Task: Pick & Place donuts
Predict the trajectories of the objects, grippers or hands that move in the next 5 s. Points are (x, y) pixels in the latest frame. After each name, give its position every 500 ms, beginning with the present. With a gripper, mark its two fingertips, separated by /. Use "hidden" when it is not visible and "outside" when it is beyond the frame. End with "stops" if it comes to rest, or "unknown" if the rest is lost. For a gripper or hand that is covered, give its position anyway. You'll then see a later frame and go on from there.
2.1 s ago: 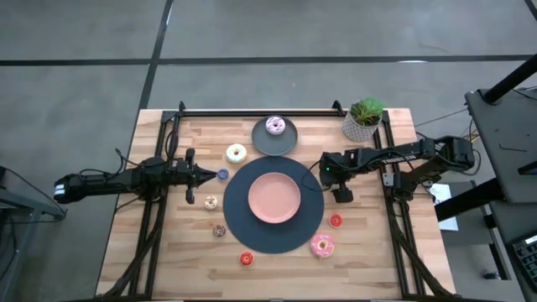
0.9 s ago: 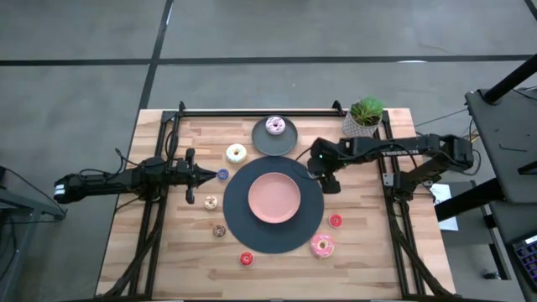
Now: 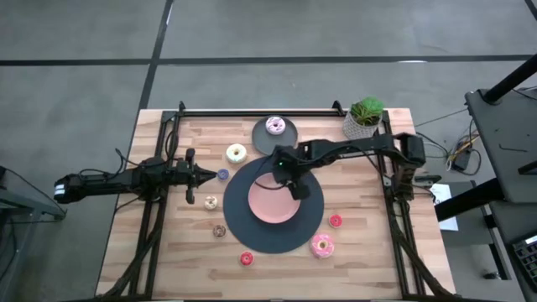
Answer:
robot's right gripper: (285, 185)/(282, 174) (278, 191)/(274, 180) (276, 191)/(272, 181) (275, 191)/(271, 181) (276, 190)/(273, 180) (277, 190)/(273, 180) (277, 191)/(273, 179) (280, 190)/(275, 176) (294, 191)/(290, 176) (315, 203)/(312, 188) (337, 214)/(331, 199)

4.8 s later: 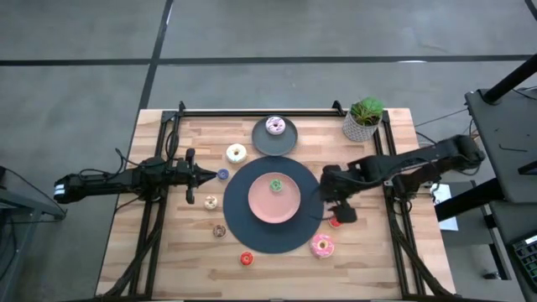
small red donut: (336, 221) (336, 221) (336, 221) (336, 221) hidden hidden hidden hidden hidden (313, 206) hidden
robot's right gripper: (328, 210)/(324, 194) (342, 220)/(335, 204) (340, 223)/(334, 208) (337, 228)/(331, 212) (338, 229)/(332, 214) (337, 228)/(332, 213) (337, 228)/(331, 214) (335, 226)/(331, 216) (323, 220)/(319, 209) (308, 206)/(304, 195) (292, 201)/(288, 190)

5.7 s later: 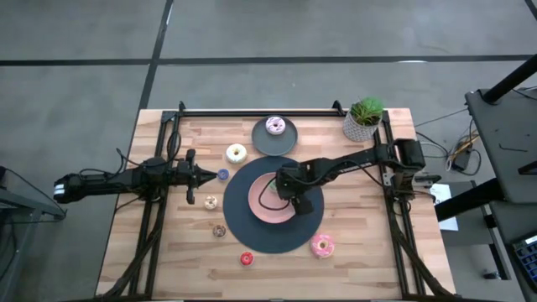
robot's right gripper: (289, 199)/(285, 188) (290, 197)/(287, 186) (291, 197)/(288, 187) (291, 198)/(287, 185) (294, 196)/(290, 181) (305, 207)/(299, 191) (322, 228)/(313, 213) (324, 242)/(316, 226) (328, 254)/(322, 236) (324, 252)/(319, 234) (322, 246)/(318, 228)

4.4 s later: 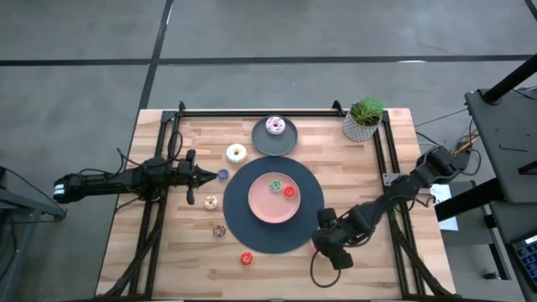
robot's right gripper: (326, 254)/(320, 235) (322, 246)/(318, 228) (322, 245)/(318, 228) (322, 245)/(318, 229) (321, 245)/(318, 230) (321, 243)/(319, 232) (319, 242)/(317, 232) (319, 238)/(316, 228) (321, 243)/(317, 228) stops

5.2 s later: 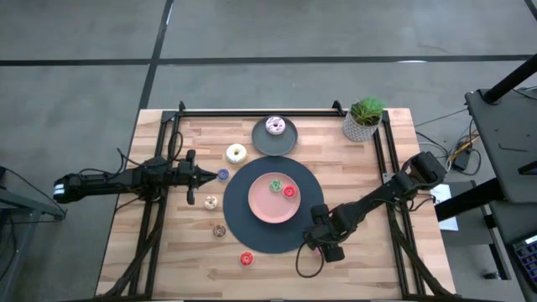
large pink sprinkled donut: (321, 244) (321, 244) (321, 243) (316, 235) (309, 224) (301, 205) (295, 175) (293, 151) (288, 140) (286, 138) (285, 136)
robot's right gripper: (321, 245)/(317, 231) (321, 242)/(318, 233) (321, 241)/(319, 234) (320, 241)/(318, 234) (312, 228)/(311, 221) (299, 201)/(297, 194) (296, 171)/(295, 164) (295, 147)/(296, 142) (288, 137)/(290, 133) stops

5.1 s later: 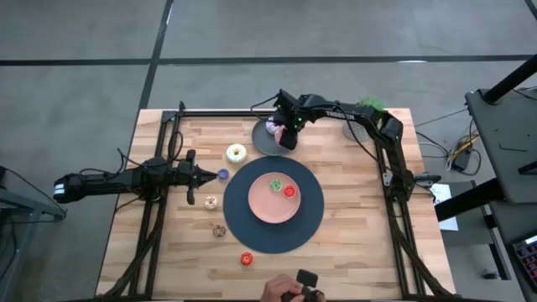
robot's right gripper: (285, 135)/(286, 131) (287, 138)/(289, 133) (285, 136)/(286, 132) (285, 136)/(286, 131) (285, 138)/(287, 131) (285, 137)/(287, 130) (286, 132)/(288, 124) (289, 147)/(290, 138) (292, 167)/(293, 158) (297, 177)/(298, 168) (308, 179)/(308, 170)

